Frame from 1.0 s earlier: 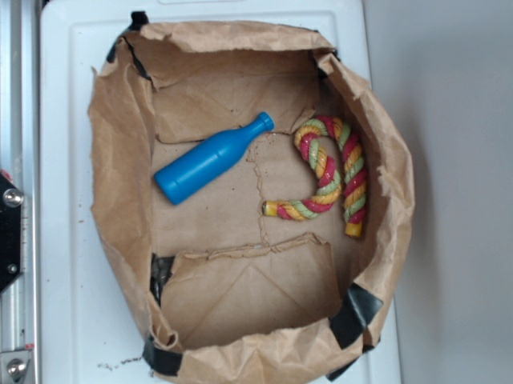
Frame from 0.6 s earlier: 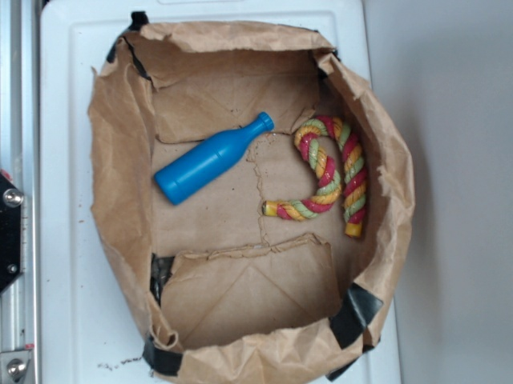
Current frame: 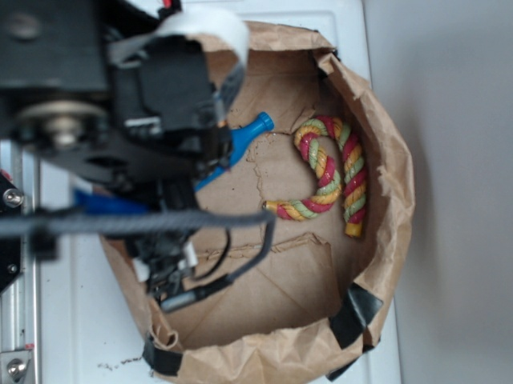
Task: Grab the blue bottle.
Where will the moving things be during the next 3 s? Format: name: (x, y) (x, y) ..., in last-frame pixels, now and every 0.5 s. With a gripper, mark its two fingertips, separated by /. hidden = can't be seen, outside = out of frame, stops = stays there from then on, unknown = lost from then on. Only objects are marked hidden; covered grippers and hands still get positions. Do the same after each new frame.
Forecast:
blue plastic bottle: (208, 161) (208, 161) (208, 161) (208, 161) (219, 160) (222, 159) (209, 149)
black robot gripper: (160, 250)/(151, 168) (237, 206)/(201, 132) (230, 206)/(194, 134) (220, 203)/(187, 136) (234, 183)/(209, 141) (240, 173)/(219, 142) (227, 170)/(202, 130)

